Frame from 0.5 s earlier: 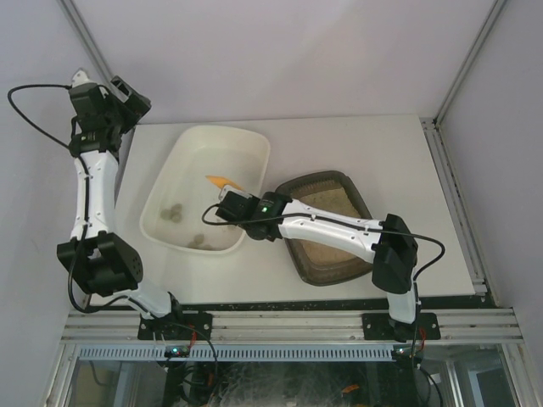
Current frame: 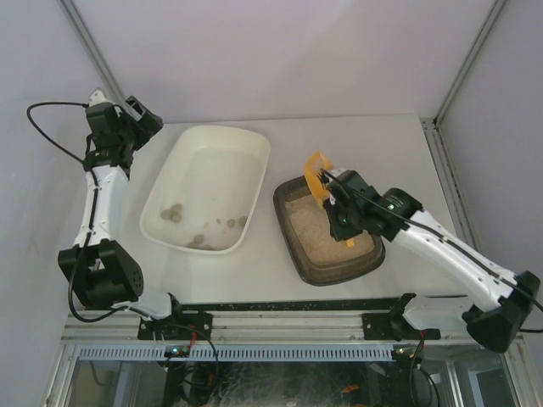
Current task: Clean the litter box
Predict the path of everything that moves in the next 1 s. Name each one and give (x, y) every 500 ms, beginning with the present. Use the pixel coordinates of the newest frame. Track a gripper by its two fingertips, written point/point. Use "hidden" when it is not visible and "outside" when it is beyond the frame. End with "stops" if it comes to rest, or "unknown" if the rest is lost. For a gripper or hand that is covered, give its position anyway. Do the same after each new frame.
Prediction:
orange litter scoop: (324, 187) (326, 219) (323, 232)
robot's left gripper: (139, 138)/(160, 119) (154, 146)/(176, 129) (159, 151)/(181, 135)
robot's right gripper: (333, 234)/(337, 232) (335, 260)/(339, 259) (325, 260)/(344, 256)

